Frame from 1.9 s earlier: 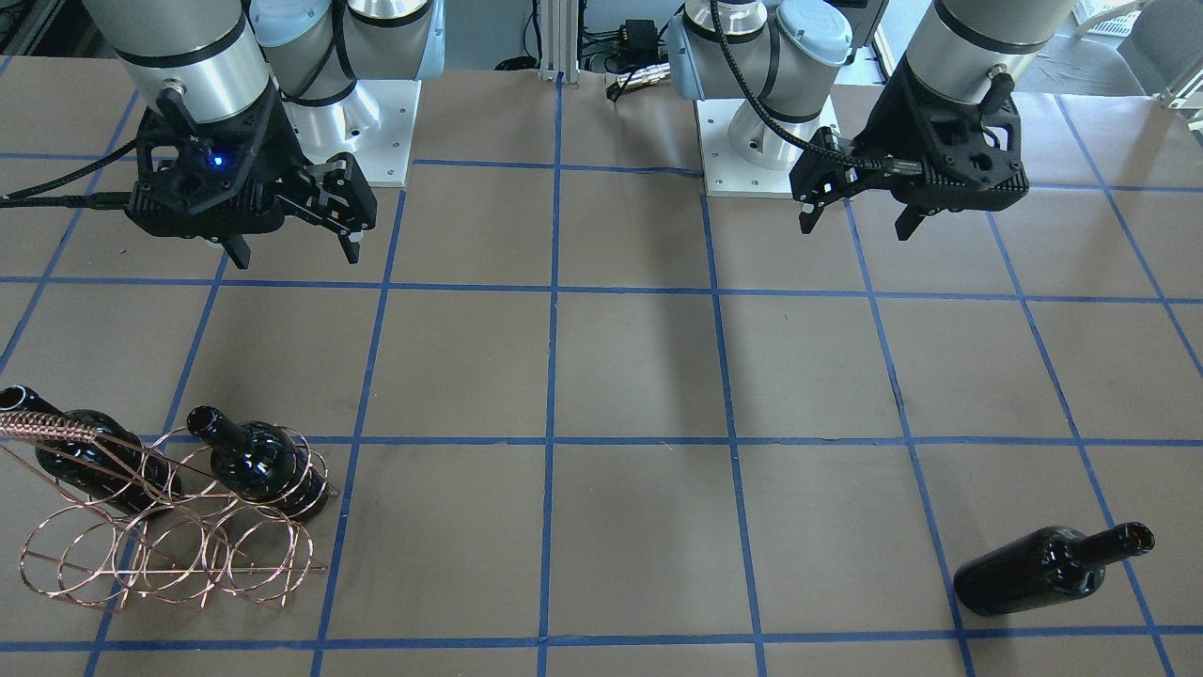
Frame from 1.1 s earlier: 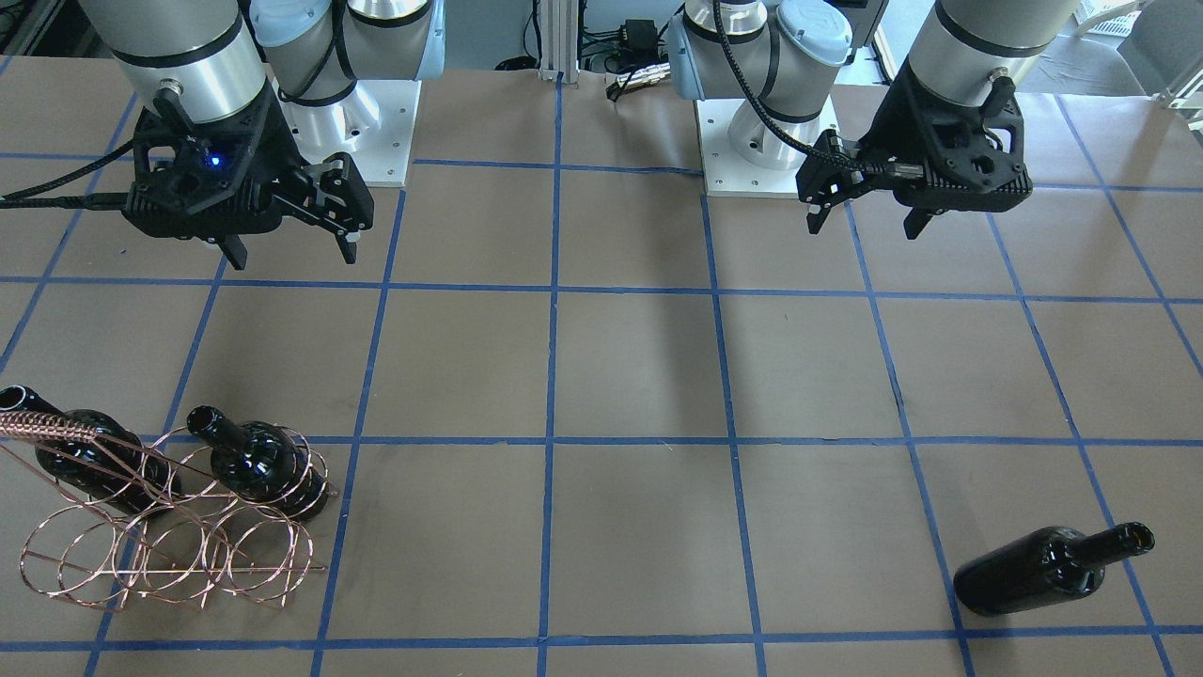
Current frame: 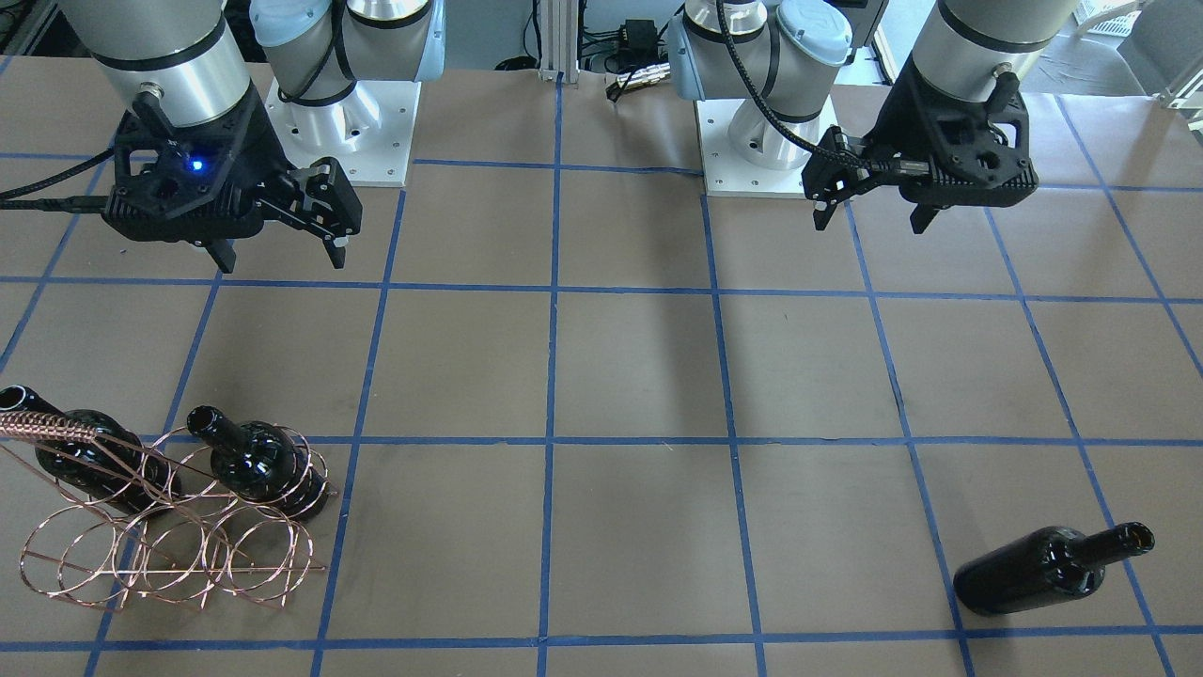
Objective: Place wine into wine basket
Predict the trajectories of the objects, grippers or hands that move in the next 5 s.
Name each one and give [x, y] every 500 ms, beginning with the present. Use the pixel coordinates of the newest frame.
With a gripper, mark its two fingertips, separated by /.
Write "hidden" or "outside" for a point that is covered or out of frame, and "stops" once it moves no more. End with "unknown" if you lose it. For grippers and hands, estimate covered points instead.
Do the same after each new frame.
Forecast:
robot's left gripper: [912, 227]/[823, 223] [985, 241]/[899, 242] [1075, 284]/[986, 283] [1150, 384]/[1056, 375] [1151, 471]/[1062, 461] [1139, 526]/[1053, 515] [1153, 542]/[1066, 532] [1149, 549]/[1068, 538] [1131, 552]/[1068, 543] [1109, 551]/[1073, 545] [1110, 547]/[1078, 542]

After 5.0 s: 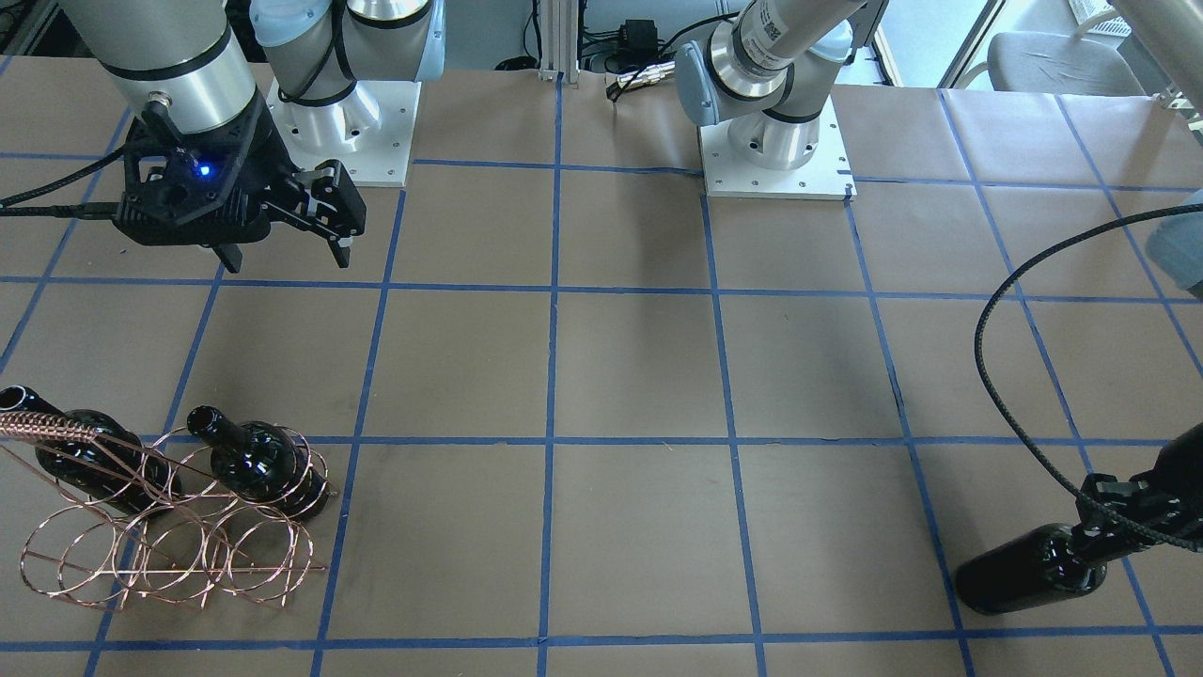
dark wine bottle: [1045, 566] [932, 529] [819, 492] [707, 455] [668, 434] [633, 413] [597, 393] stops
robot's left gripper: [1110, 547]/[1078, 542] [1062, 539]/[1029, 536] [903, 496]/[870, 496] [747, 420]/[717, 419] [669, 371]/[640, 369] [637, 354]/[609, 351] [621, 352]/[593, 349] [638, 343]/[575, 336] [661, 324]/[577, 316] [729, 276]/[633, 269] [867, 283]/[770, 276]

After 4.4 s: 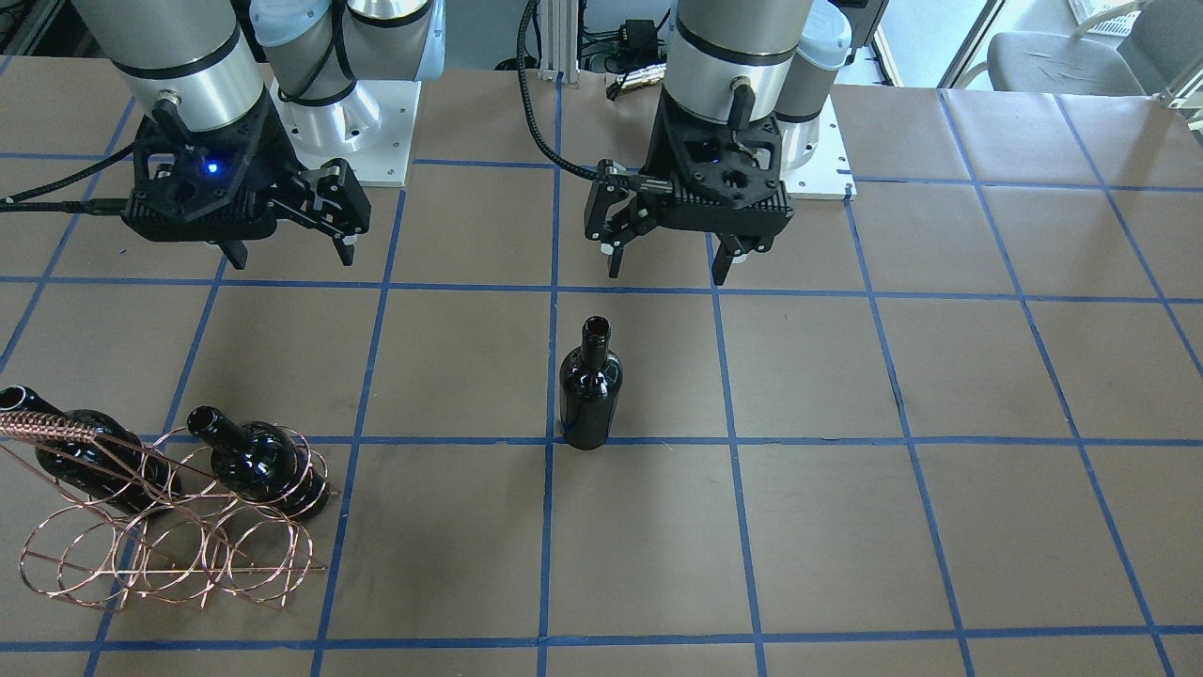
dark wine bottle: [590, 389] [590, 389] [590, 389] [590, 389] [590, 389] [590, 389] [591, 389] [592, 389] [591, 386] [589, 379] [475, 335]
robot's left gripper: [714, 279]/[619, 272] [854, 282]/[756, 274] [902, 283]/[808, 280] [905, 275]/[812, 272] [922, 272]/[828, 266] [921, 266]/[827, 260] [919, 257]/[825, 250] stops
robot's right gripper: [345, 258]/[246, 261] [347, 258]/[249, 261] [403, 251]/[307, 248] [567, 255]/[473, 247] [627, 267]/[535, 261] [622, 299]/[534, 292] [635, 351]/[552, 343] [635, 360]/[559, 352] [617, 358]/[583, 355] [610, 350]/[581, 348] [506, 298]/[473, 296]

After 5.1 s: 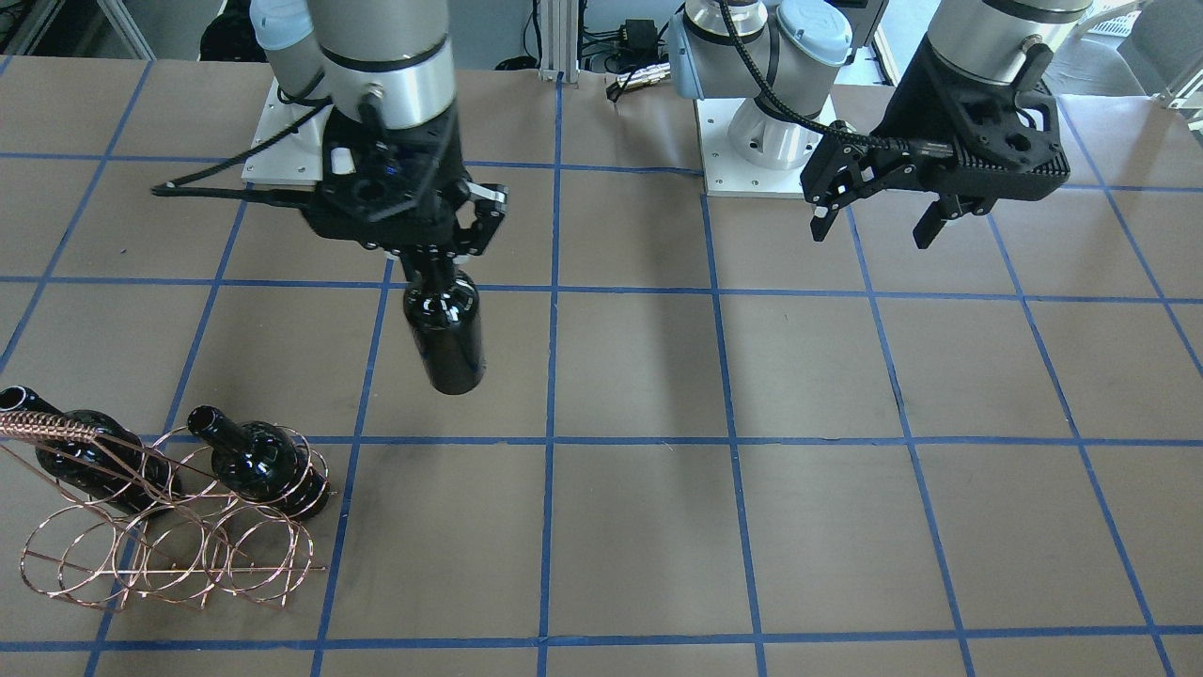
dark wine bottle: [442, 322] [307, 327] [172, 333] [127, 374] [118, 408] [128, 416] [137, 425] [145, 435] [153, 446] [161, 457] [162, 459]
robot's left gripper: [913, 243]/[819, 236] [906, 238]/[813, 231] [897, 238]/[804, 231] [891, 234]/[797, 225] [888, 235]/[796, 226] [887, 235]/[794, 226] stops
robot's right gripper: [451, 278]/[416, 275] [212, 230]/[172, 231] [102, 267]/[62, 270] [74, 328]/[33, 332] [61, 358]/[19, 362] [68, 367]/[26, 372] [77, 380]/[36, 385] [108, 393]/[71, 398] [123, 410]/[86, 415] [135, 399]/[49, 410] [148, 309]/[31, 316]

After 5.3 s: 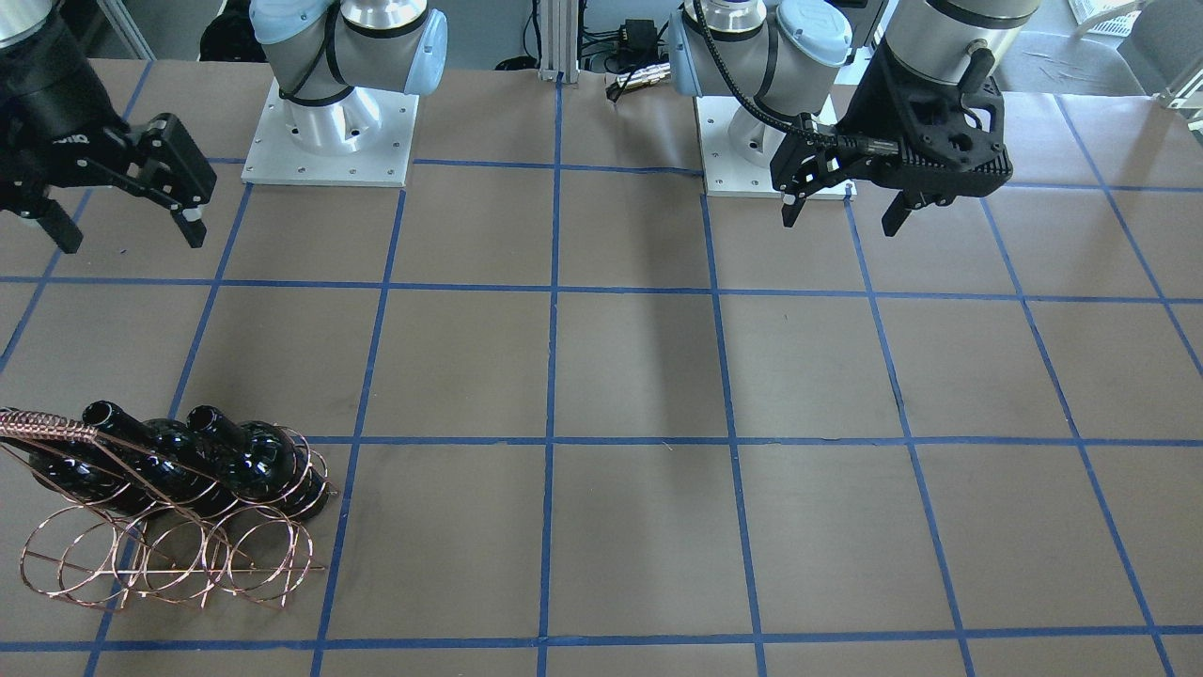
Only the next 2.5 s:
robot's right gripper: [193, 245]/[76, 249] [297, 245]/[188, 244] [321, 266]/[216, 265] stops

